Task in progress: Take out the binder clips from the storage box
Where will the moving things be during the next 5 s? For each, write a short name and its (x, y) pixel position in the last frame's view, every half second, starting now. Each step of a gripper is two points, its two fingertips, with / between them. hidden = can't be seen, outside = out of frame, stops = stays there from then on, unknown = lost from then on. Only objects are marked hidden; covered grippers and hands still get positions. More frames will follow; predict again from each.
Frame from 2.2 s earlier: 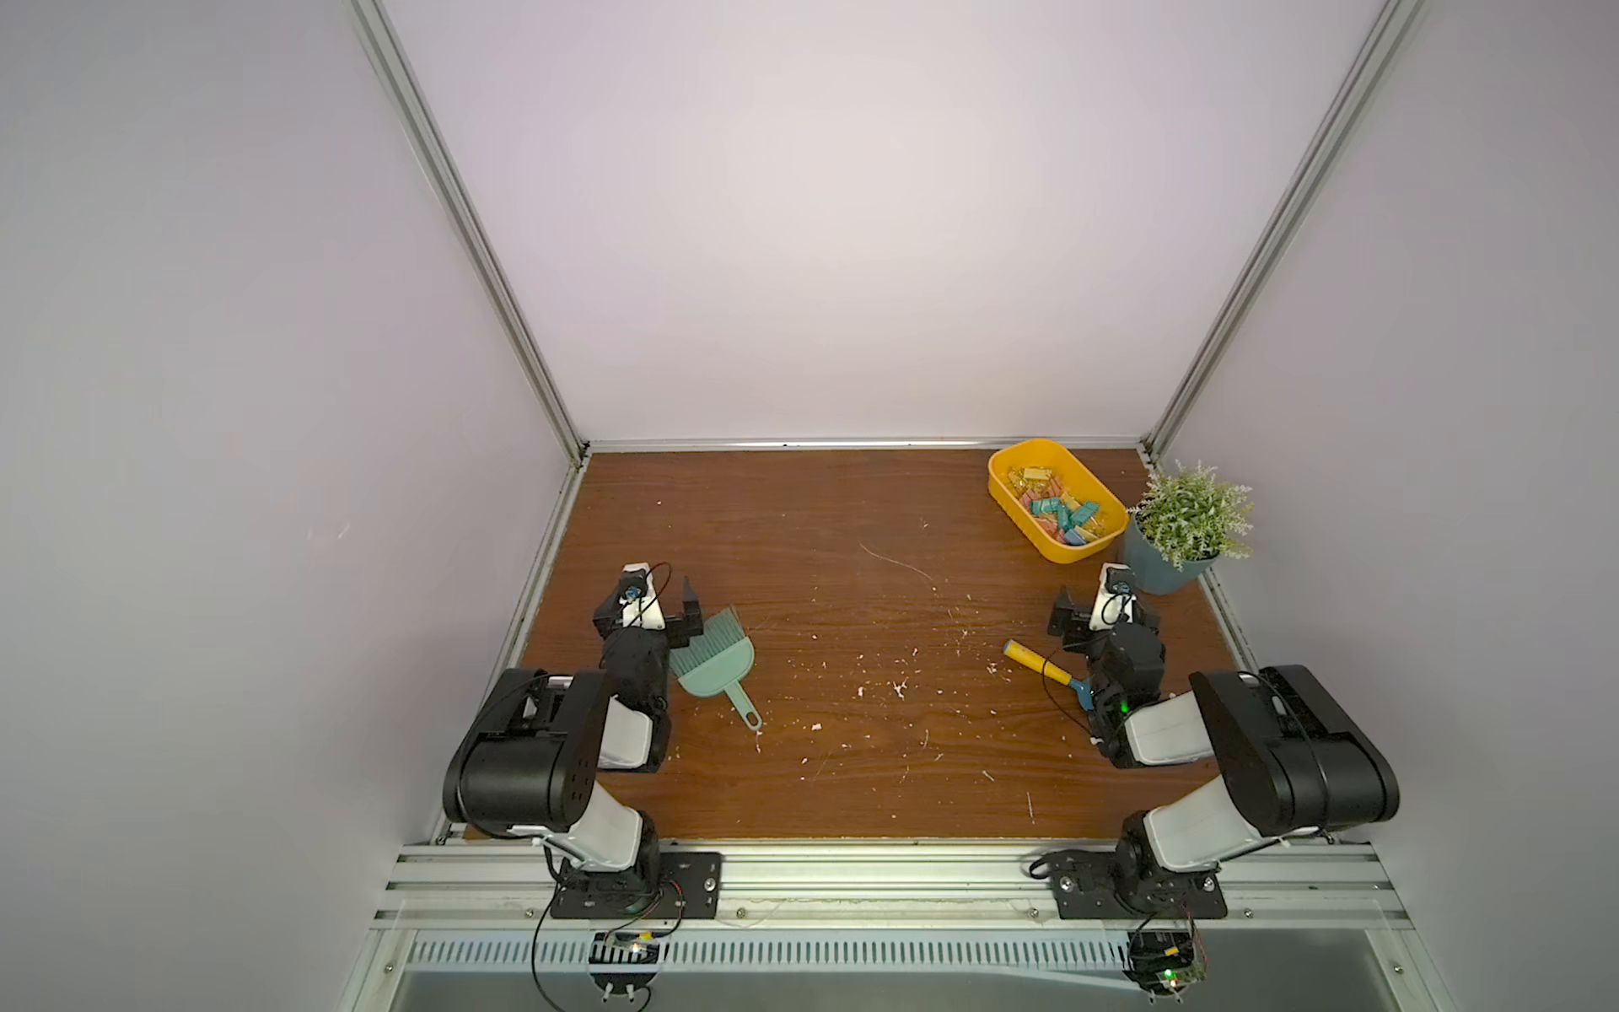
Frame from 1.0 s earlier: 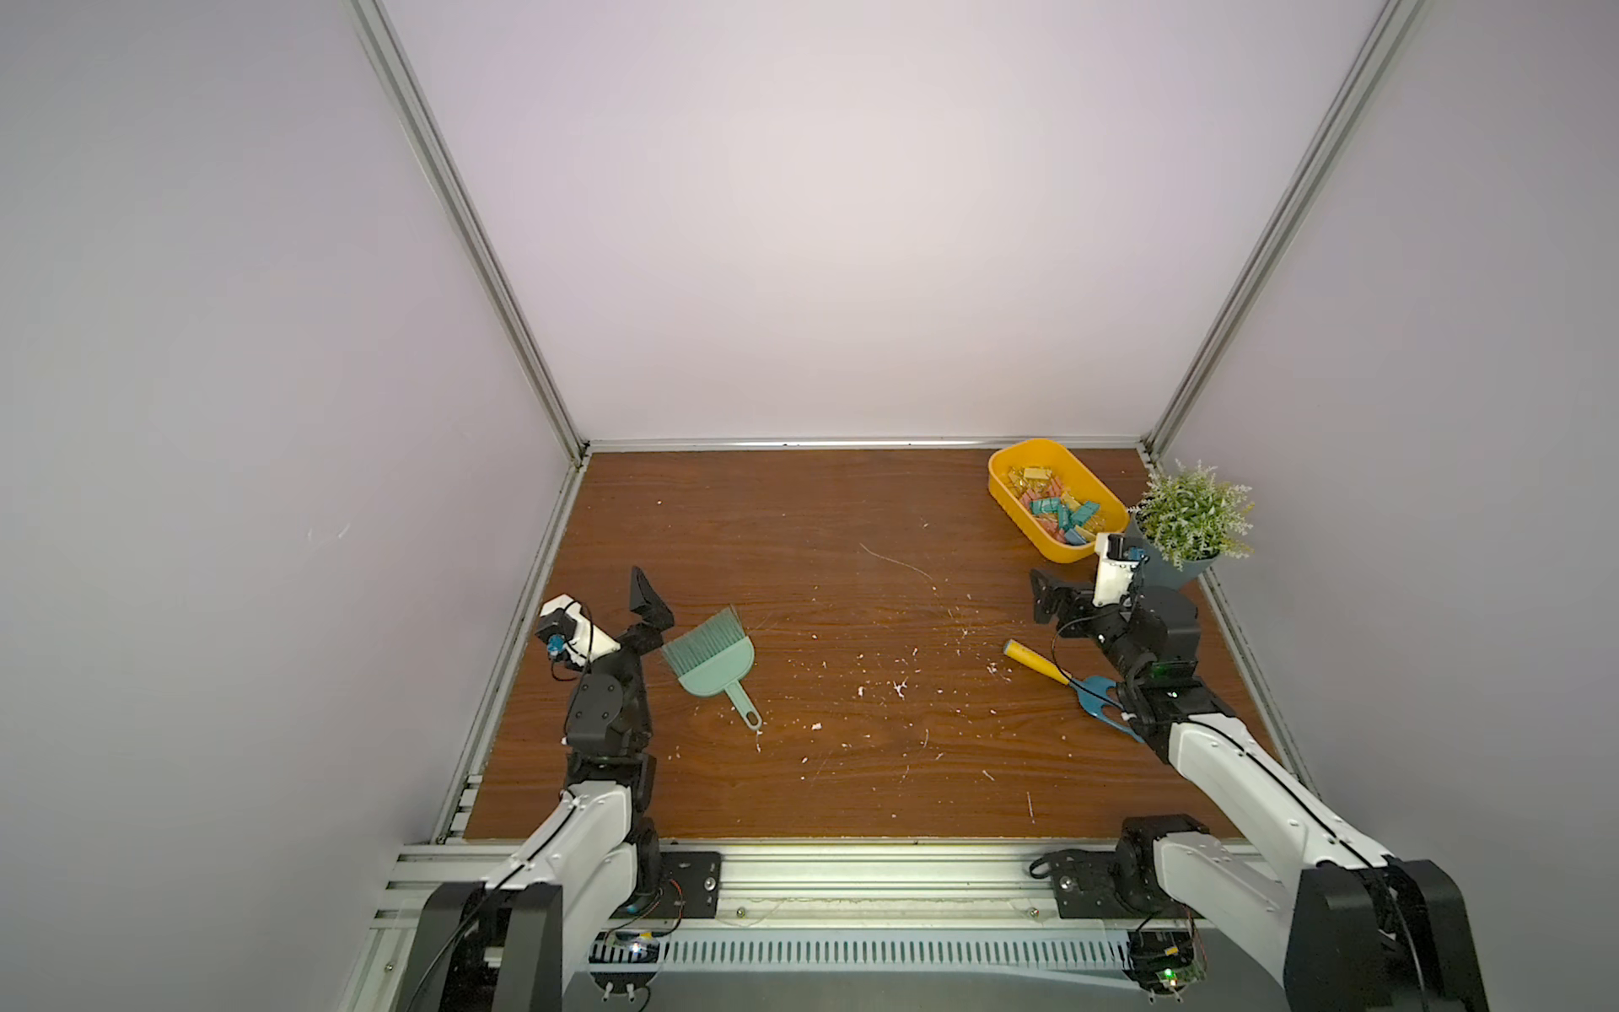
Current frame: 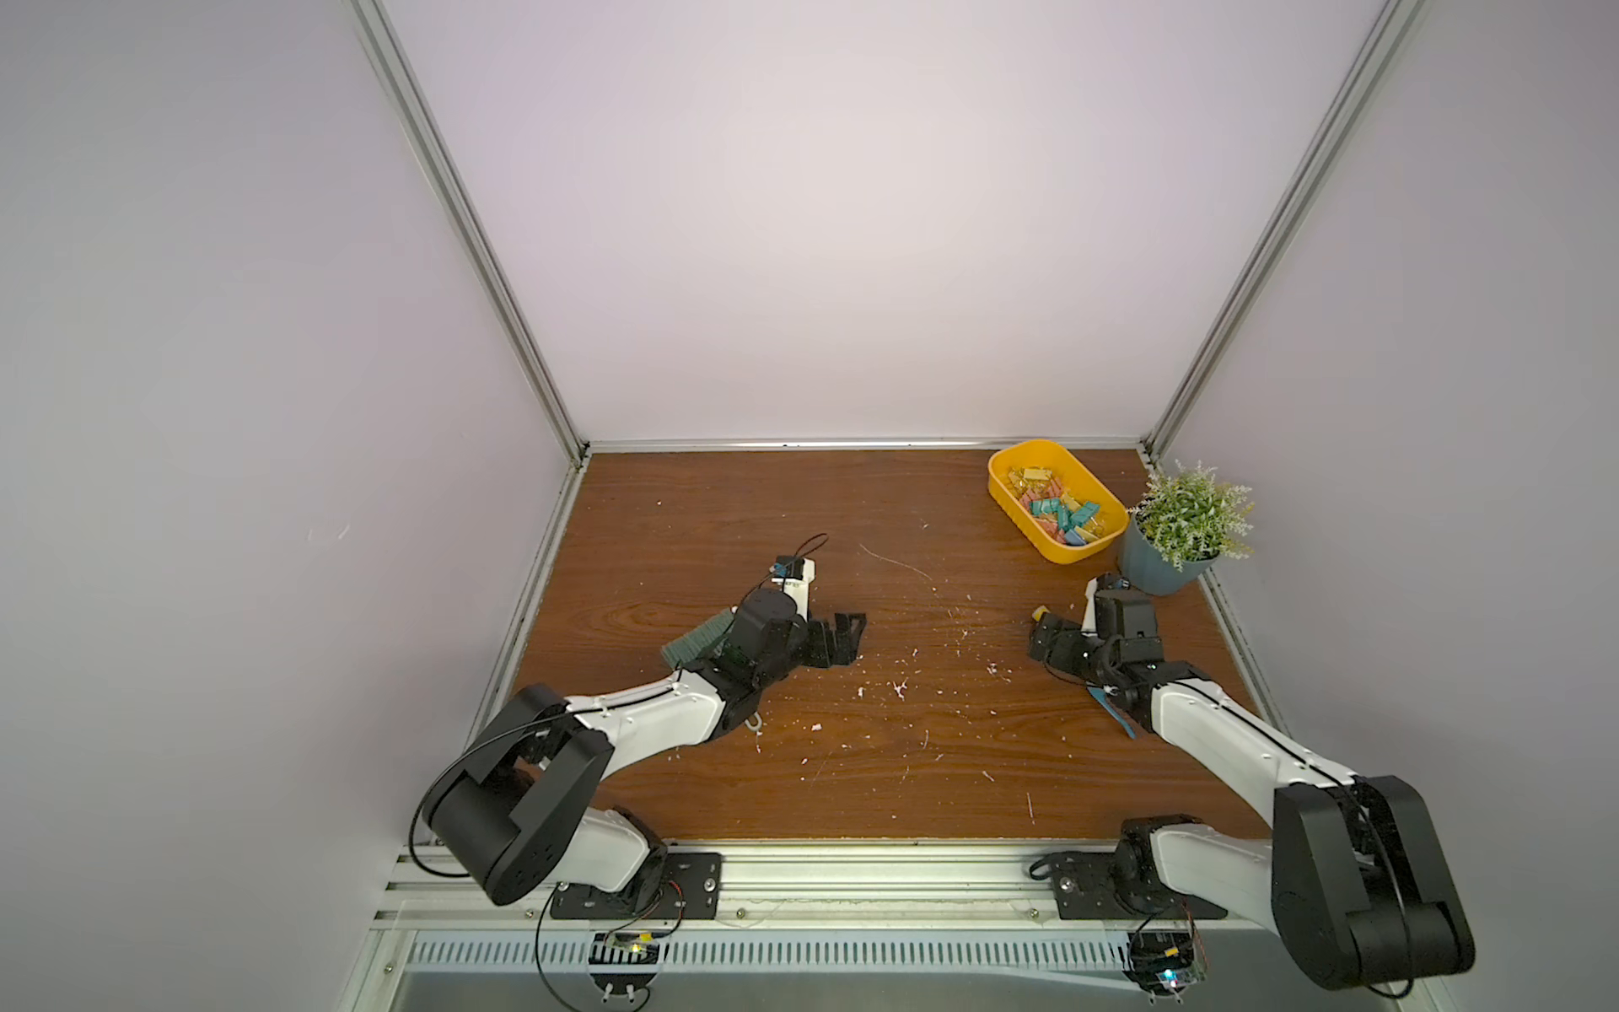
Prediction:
yellow storage box: (1057, 501) (1057, 501) (1057, 501) (1057, 501) (1056, 500) (1051, 498) (1039, 494) (996, 501) (952, 510) (932, 531) (900, 577)
teal binder clip: (1085, 511) (1085, 511) hidden hidden hidden hidden hidden hidden (988, 509) (964, 523) (933, 559)
blue binder clip: (1078, 534) (1078, 534) hidden hidden hidden hidden hidden hidden (991, 537) (975, 553) (948, 589)
yellow binder clip: (1100, 524) (1100, 524) hidden hidden hidden hidden hidden hidden (1000, 525) (980, 538) (951, 575)
left gripper: (850, 658)/(865, 615) (874, 667)/(891, 628) (874, 662)/(892, 622) (873, 665)/(890, 626) (873, 665)/(888, 626) (875, 663)/(890, 623) (877, 661)/(892, 622) (874, 653)/(886, 610) (870, 645)/(877, 600) (860, 646)/(867, 600) (829, 637)/(834, 592)
right gripper: (1037, 620)/(1032, 653) (1046, 557)/(1033, 583) (1051, 532)/(1039, 550) (1057, 524)/(1047, 542) (1056, 525)/(1046, 543) (1052, 521)/(1042, 538) (1048, 517)/(1041, 535) (1019, 527)/(1012, 546) (989, 539)/(981, 559) (986, 546)/(981, 566) (969, 581)/(964, 605)

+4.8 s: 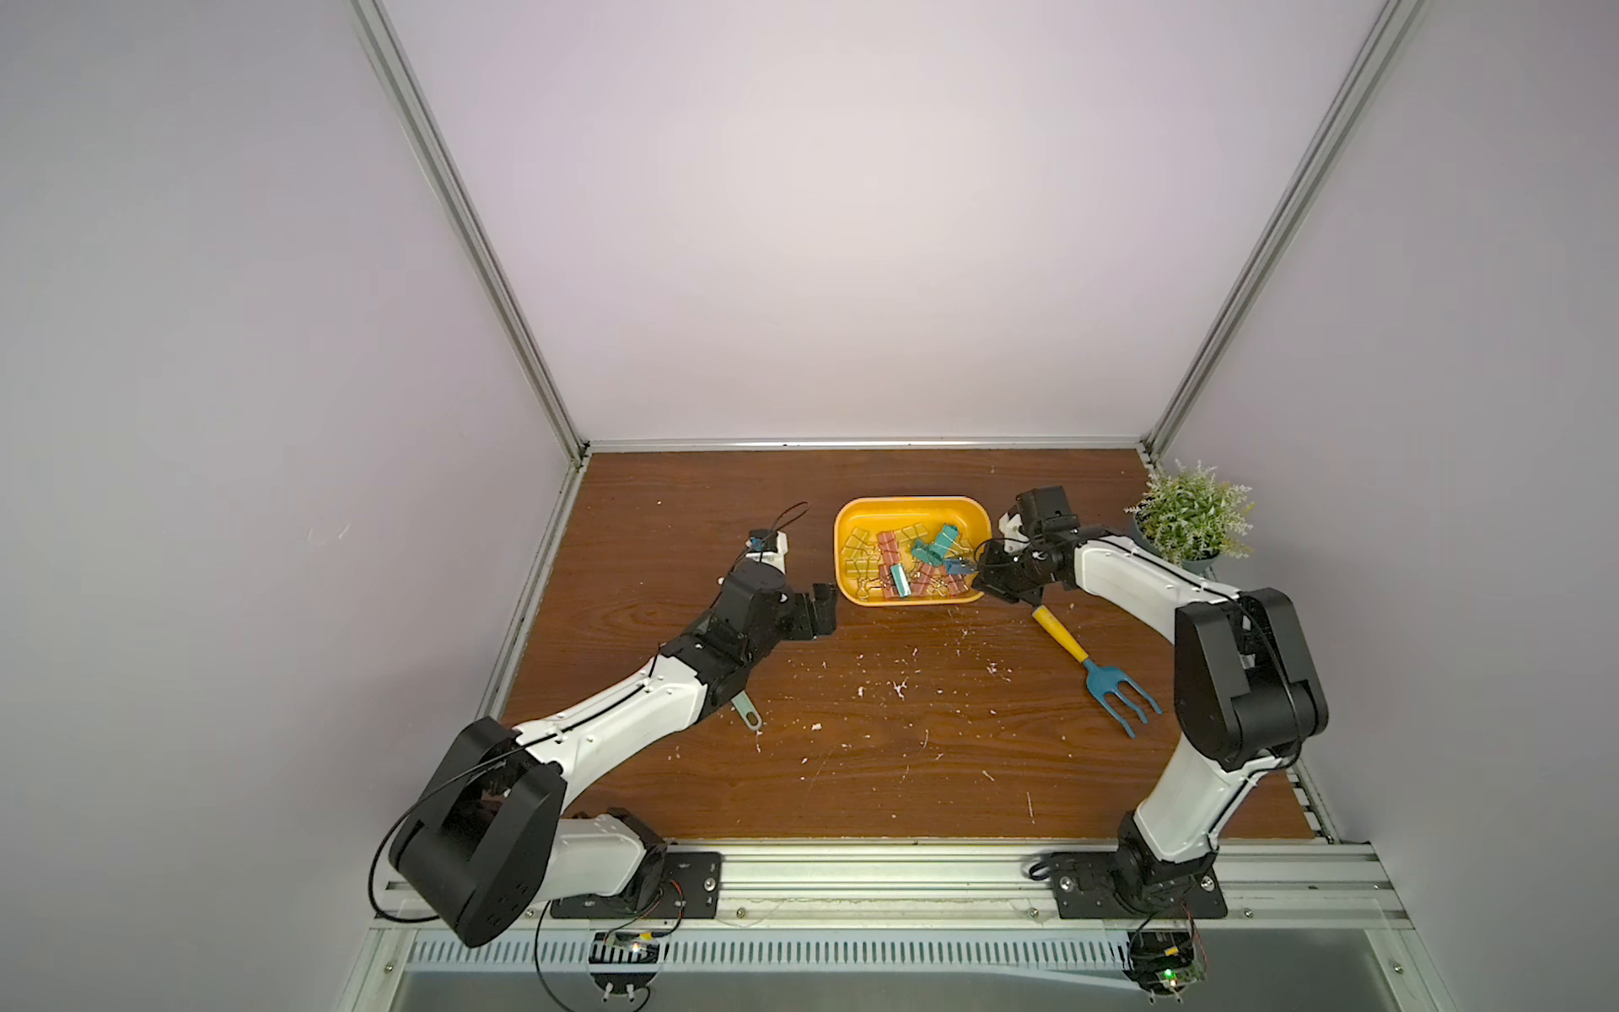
yellow storage box: (913, 552) (880, 615) (866, 635) stops
teal binder clip: (946, 536) (913, 592) (879, 612) (875, 613) (876, 618) (888, 620) (888, 620) (888, 620) (894, 591) (975, 589) (978, 607)
blue binder clip: (959, 567) (931, 622) (917, 638) (912, 639) (910, 645) stops
yellow binder clip: (964, 554) (931, 607) (915, 622) (910, 623) (908, 629) stops
left gripper: (832, 630)/(835, 584) (825, 648)/(832, 602) (822, 659)/(830, 614) (812, 669)/(820, 628) (811, 649)/(821, 617) (803, 626)/(820, 597) (790, 634)/(802, 596) (791, 640)/(804, 600) (802, 636)/(817, 592) (875, 661)/(899, 614) (892, 661)/(915, 613)
right gripper: (979, 562)/(974, 584) (954, 610)/(949, 635) (941, 611)/(933, 635) (926, 596)/(918, 615) (922, 597)/(913, 615) (930, 588)/(925, 608) (907, 593)/(902, 610) (899, 598)/(899, 610) (904, 577)/(906, 589) (985, 585)/(985, 598) (981, 600)/(986, 613)

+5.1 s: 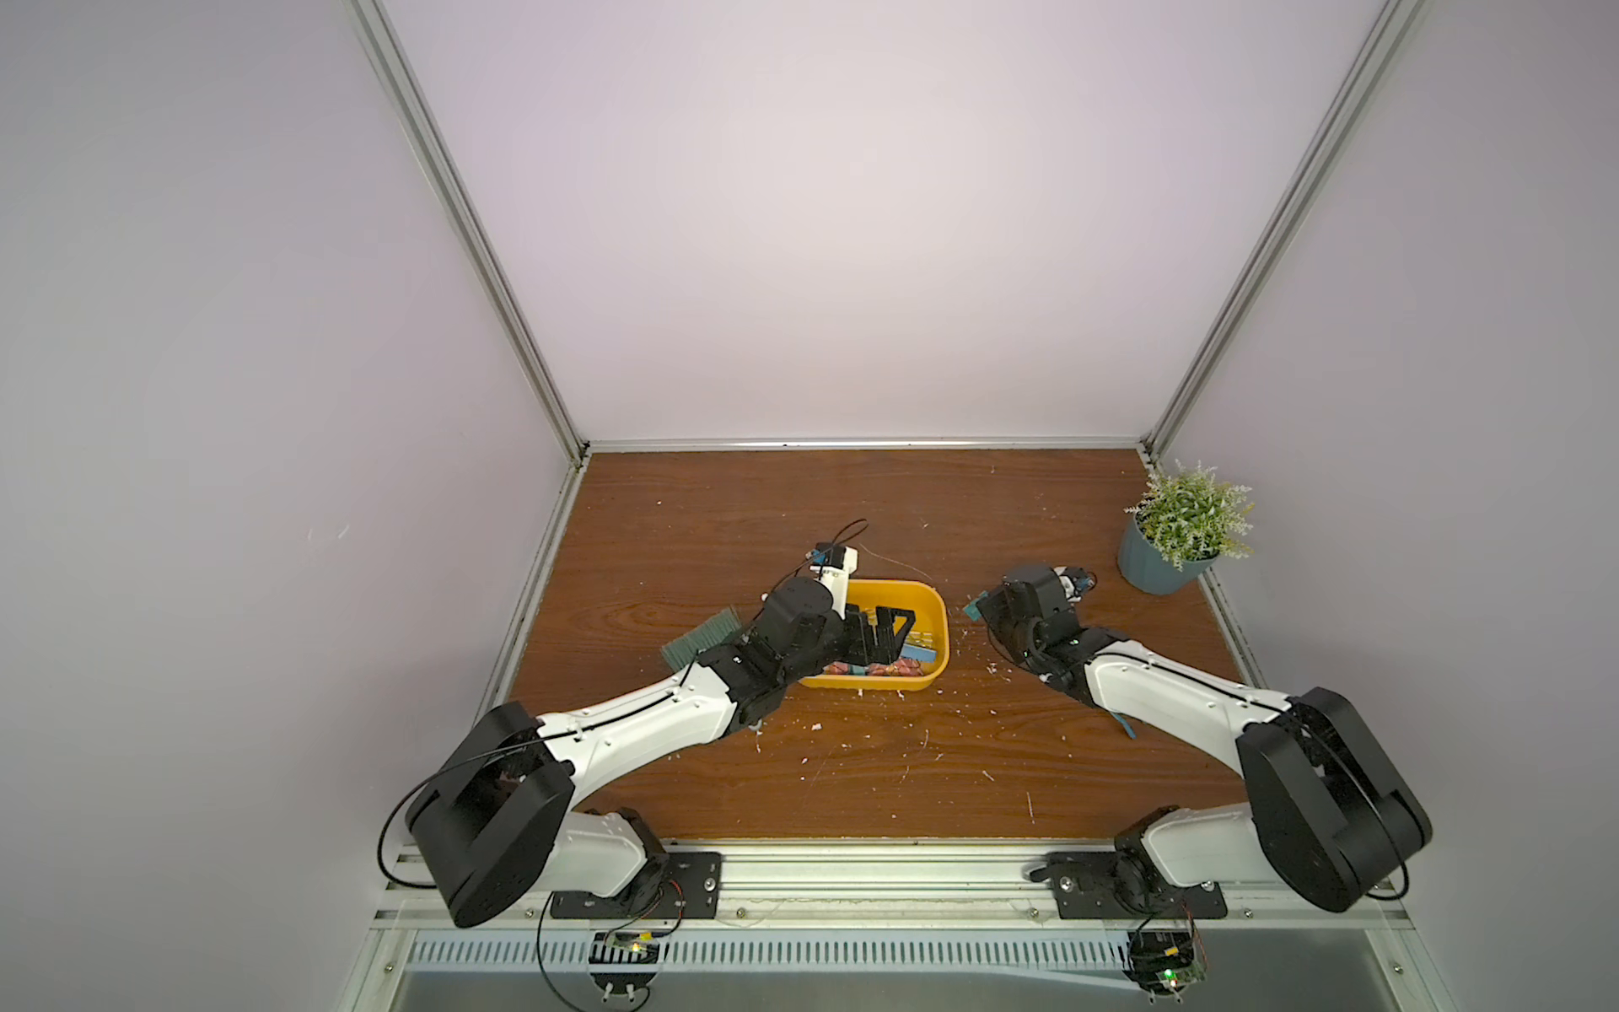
left gripper: (893, 660)/(916, 612) (891, 653)/(911, 603) (888, 653)/(908, 602) (887, 653)/(906, 602) (884, 651)/(901, 600) (869, 652)/(885, 598) (846, 663)/(861, 607) (841, 667)/(855, 612) (835, 666)/(848, 611) stops
right gripper: (979, 602)/(984, 615) (962, 602)/(967, 615) (960, 602)/(966, 618) (961, 601)/(967, 621) (961, 600)/(968, 623) (966, 588)/(971, 617) (944, 584)/(949, 614) (916, 624)/(922, 644) (909, 630)/(919, 646) (901, 635)/(915, 649) (897, 638)/(913, 650)

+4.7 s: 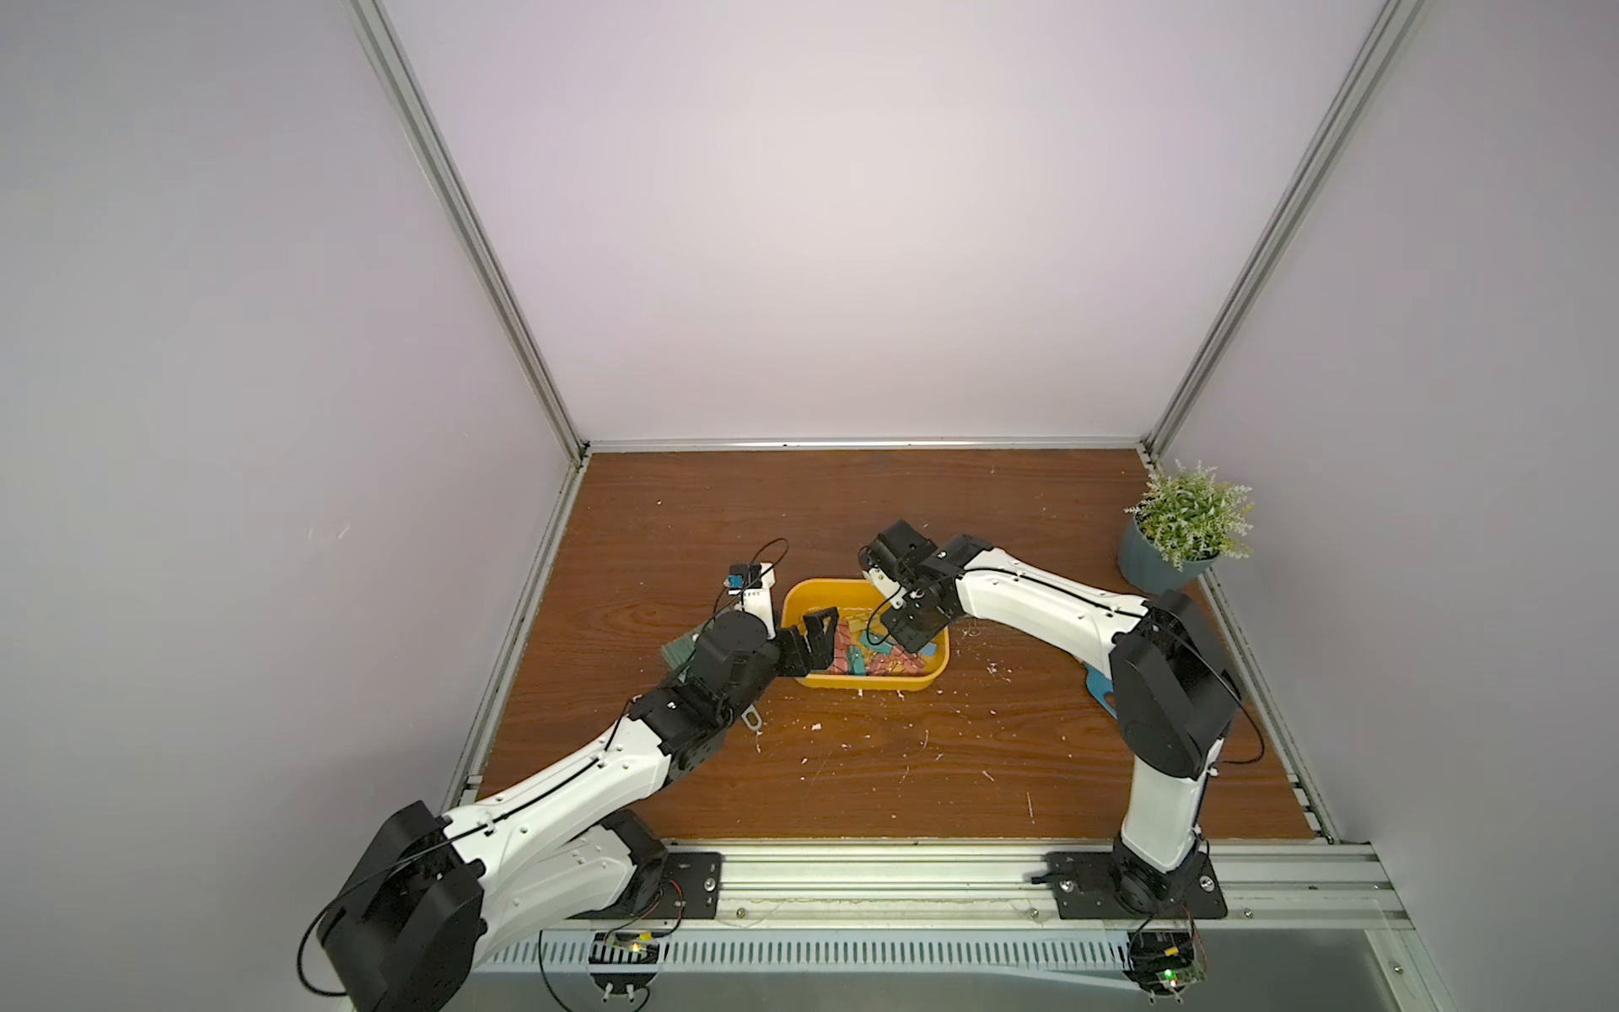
blue binder clip: (921, 650) (921, 650) (921, 650) (911, 636) (912, 635) hidden hidden hidden (913, 595) hidden hidden
right gripper: (898, 638)/(913, 650) (897, 639)/(912, 650) (895, 640)/(911, 650) (895, 626)/(907, 632) (900, 628)/(912, 634) (904, 642)/(918, 648) (906, 653)/(921, 660) (906, 655)/(921, 663) (911, 605)/(921, 617) (907, 634)/(919, 644) (910, 627)/(921, 636)

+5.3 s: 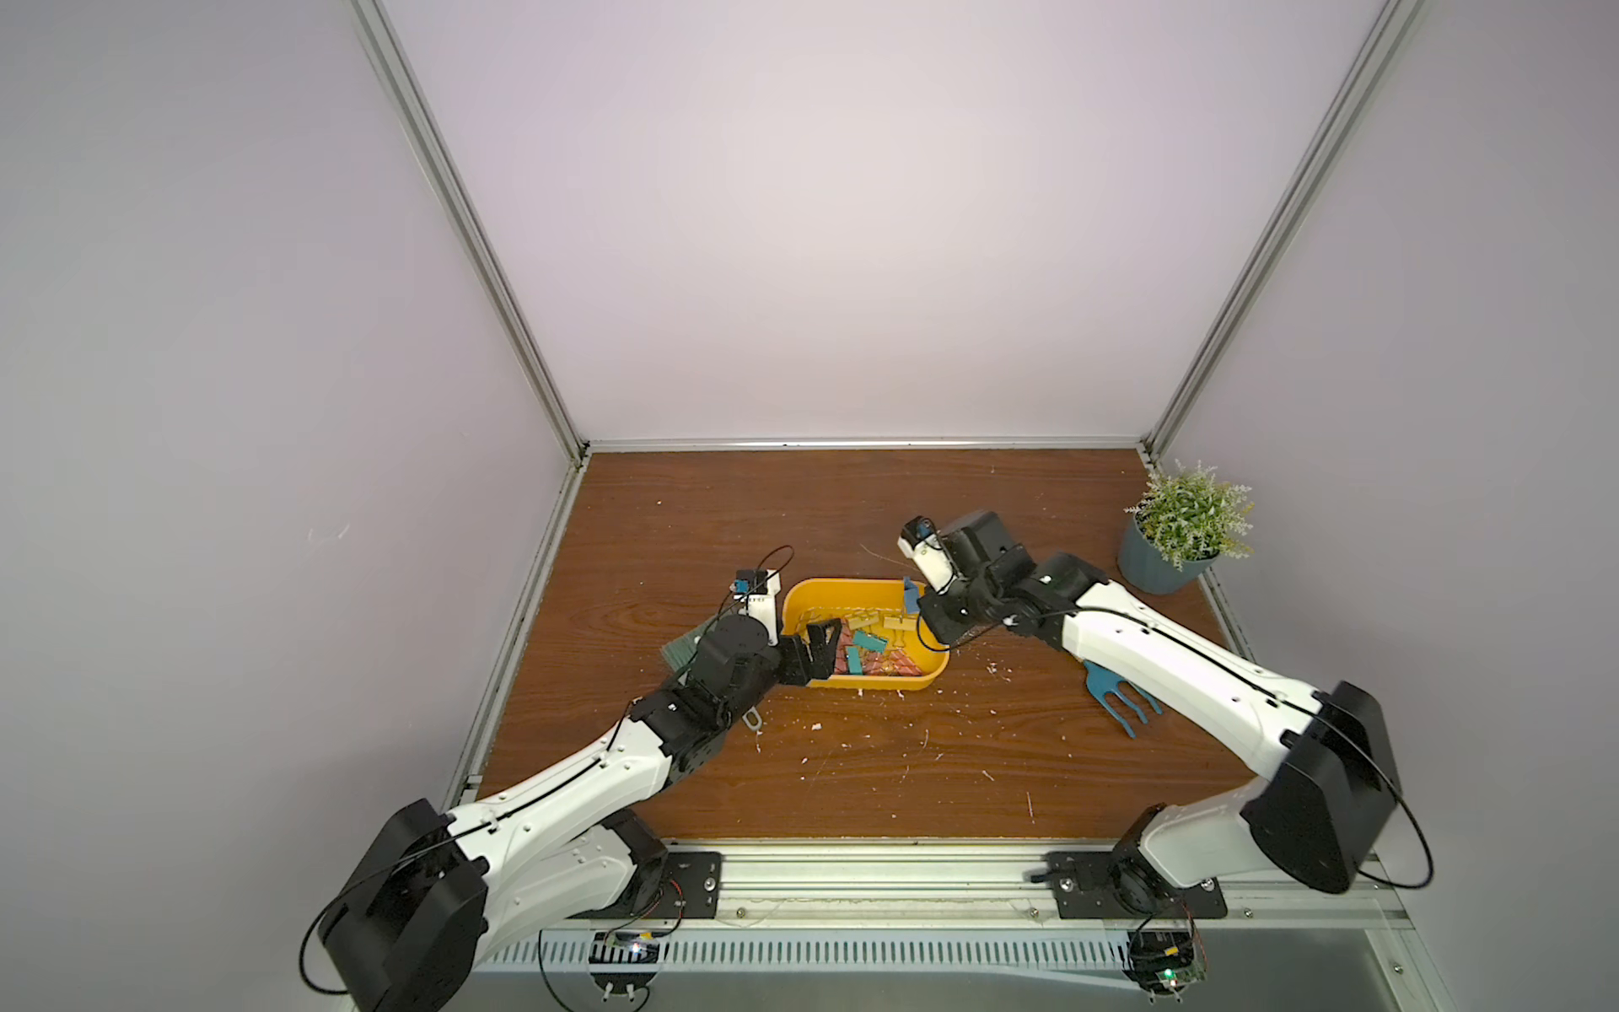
blue binder clip: (911, 597) (1009, 595) (1005, 597) (1002, 598) (1007, 606) (1007, 610) hidden hidden hidden hidden hidden
yellow binder clip: (898, 622) hidden hidden hidden hidden hidden (898, 622) (898, 622) (898, 619) (917, 601) (951, 576)
left gripper: (830, 673)/(840, 620) (893, 673)/(913, 622) (895, 673)/(915, 624) (895, 673)/(916, 625) (894, 672)/(915, 623) (884, 670)/(903, 617) (866, 668)/(878, 612) (854, 669)/(864, 613) (848, 673)/(860, 619) (859, 676)/(874, 625) (877, 678)/(894, 625)
right gripper: (916, 600)/(923, 612) (1022, 600)/(1022, 615) (1018, 600)/(1018, 613) (1014, 600)/(1010, 613) (1022, 603)/(1014, 618) (1002, 604)/(999, 623) (931, 605)/(931, 622) (906, 607)/(901, 622) (899, 604)/(895, 617) (921, 600)/(919, 611) (959, 585)/(959, 598)

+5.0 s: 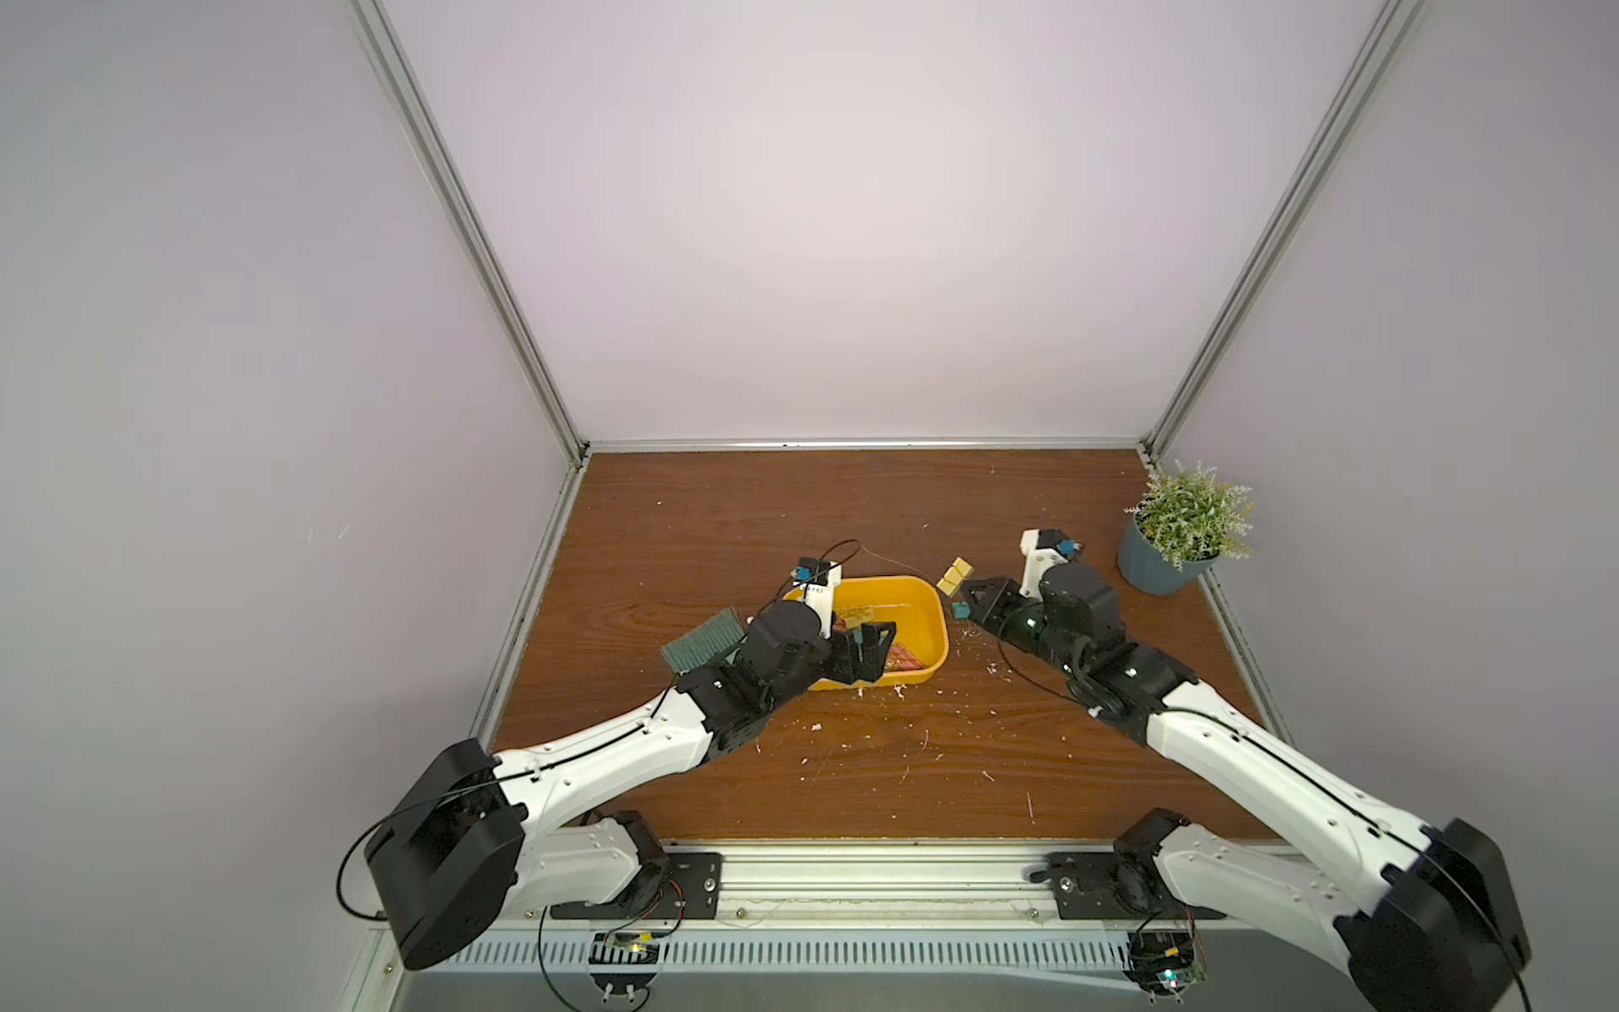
yellow binder clip: (954, 574) (1006, 570) (990, 551) (954, 563) (951, 567) hidden hidden hidden hidden hidden hidden
left gripper: (878, 678)/(895, 625) (911, 675)/(928, 625) (919, 666)/(934, 616) (897, 657)/(910, 606) (885, 648)/(896, 599) (854, 627)/(860, 580) (825, 637)/(832, 599) (814, 648)/(833, 637) (814, 646)/(840, 643) (811, 635)/(836, 633) (778, 631)/(799, 624)
right gripper: (961, 584)/(961, 597) (1014, 577)/(1011, 590) (1000, 553)/(995, 565) (966, 560)/(961, 573) (950, 573)/(945, 586) (917, 608)/(912, 623) (907, 615)/(902, 630) (902, 607)/(895, 622) stops

